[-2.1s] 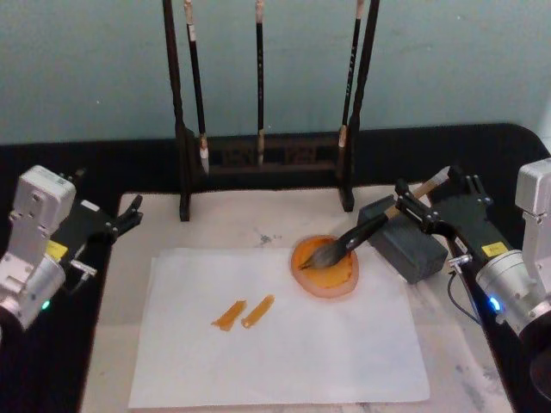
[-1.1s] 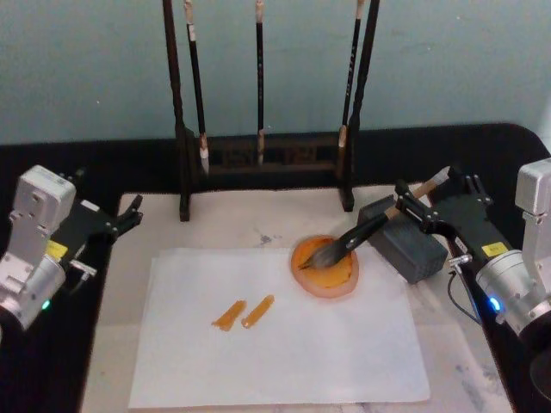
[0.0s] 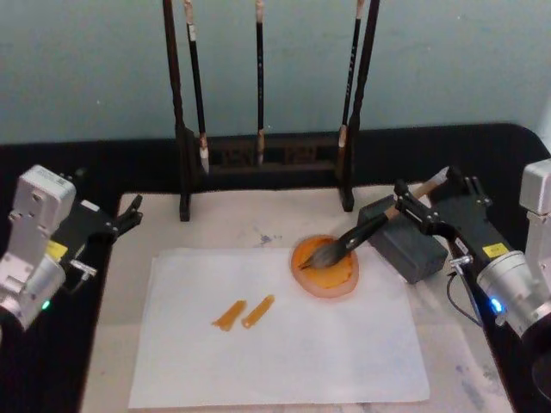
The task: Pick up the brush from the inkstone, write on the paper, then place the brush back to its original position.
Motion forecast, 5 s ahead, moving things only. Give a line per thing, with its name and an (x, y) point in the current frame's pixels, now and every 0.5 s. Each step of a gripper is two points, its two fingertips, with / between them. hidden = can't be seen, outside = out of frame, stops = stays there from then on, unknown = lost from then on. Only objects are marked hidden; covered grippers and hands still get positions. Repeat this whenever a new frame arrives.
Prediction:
right gripper: (399, 182)/(453, 169) (415, 181)/(463, 176) (443, 189)/(466, 188) (459, 192)/(456, 200) (437, 180)/(438, 193) (428, 173)/(432, 188) (424, 162)/(432, 185) (421, 158)/(430, 183) (423, 161)/(431, 182) (428, 170)/(432, 178) (430, 173)/(433, 177)

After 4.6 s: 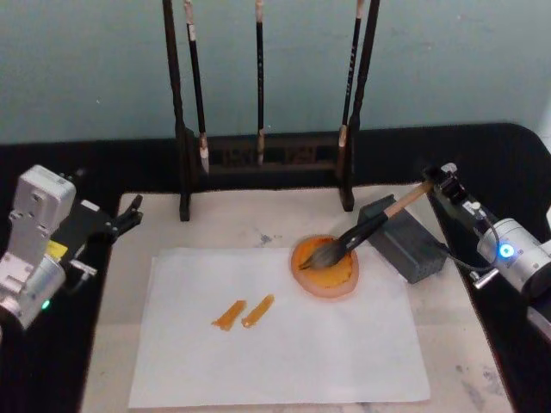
large calligraphy brush with wooden handle: (374, 222) (373, 221) (372, 210) (369, 185) (338, 179) (316, 216) (293, 253) (288, 264) (294, 257) (301, 249) (292, 245)
right gripper: (429, 172)/(432, 177) (429, 171)/(433, 175) (425, 154)/(429, 158) (400, 113)/(408, 113) (349, 98)/(359, 93) (314, 138)/(323, 131) (280, 178)/(287, 169) (270, 192)/(276, 182) (277, 188)/(283, 179) (284, 183)/(290, 175) (276, 178)/(283, 169)

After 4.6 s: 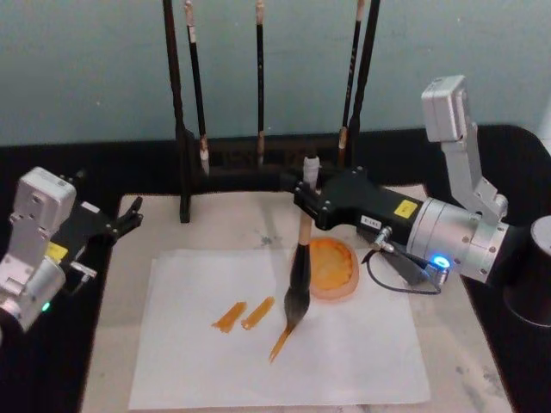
large calligraphy brush with wooden handle: (302, 248) (289, 244) (276, 241) (269, 253) (281, 249) (291, 241) (293, 237) (294, 215) (325, 193) (361, 191) (380, 203)
right gripper: (285, 182)/(292, 175) (274, 177)/(281, 168) (263, 172)/(270, 161) (248, 184)/(256, 174) (260, 182)/(268, 172) (273, 176)/(281, 165) (277, 172)/(285, 162) (290, 145)/(300, 136) (341, 114)/(350, 108) (396, 112)/(401, 112) (429, 137)/(434, 139)

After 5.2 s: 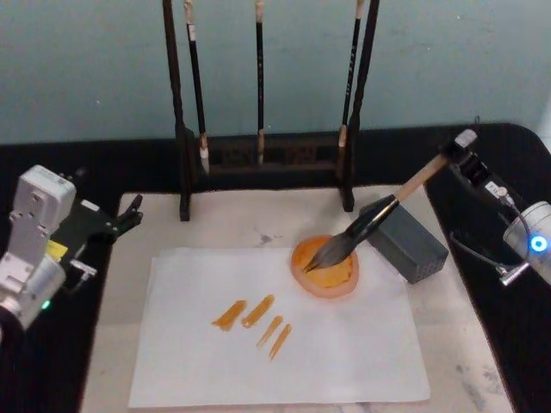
large calligraphy brush with wooden handle: (387, 206) (392, 208) (387, 208) (382, 210) (380, 215) stops
right gripper: (443, 146)/(447, 150) (446, 156)/(450, 160) (442, 158)/(447, 163) (438, 162)/(442, 167) (434, 168)/(439, 173) (433, 172)/(438, 177) (434, 173)/(438, 178) (434, 173)/(438, 178) (427, 162)/(437, 181) (429, 155)/(437, 182) (430, 159)/(443, 182)

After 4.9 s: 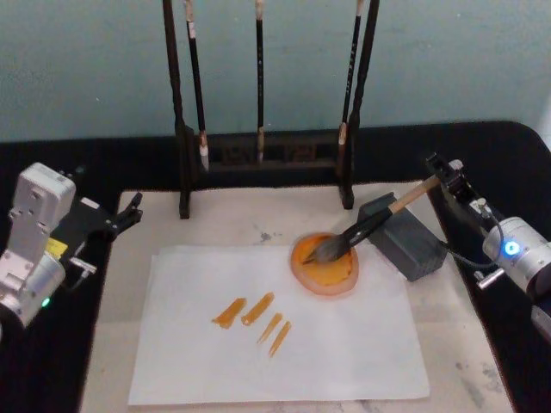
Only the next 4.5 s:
right gripper: (430, 157)/(438, 183) (430, 168)/(462, 178) (423, 184)/(475, 180) (413, 200)/(472, 190) (411, 206)/(469, 195) (412, 204)/(470, 194) stops

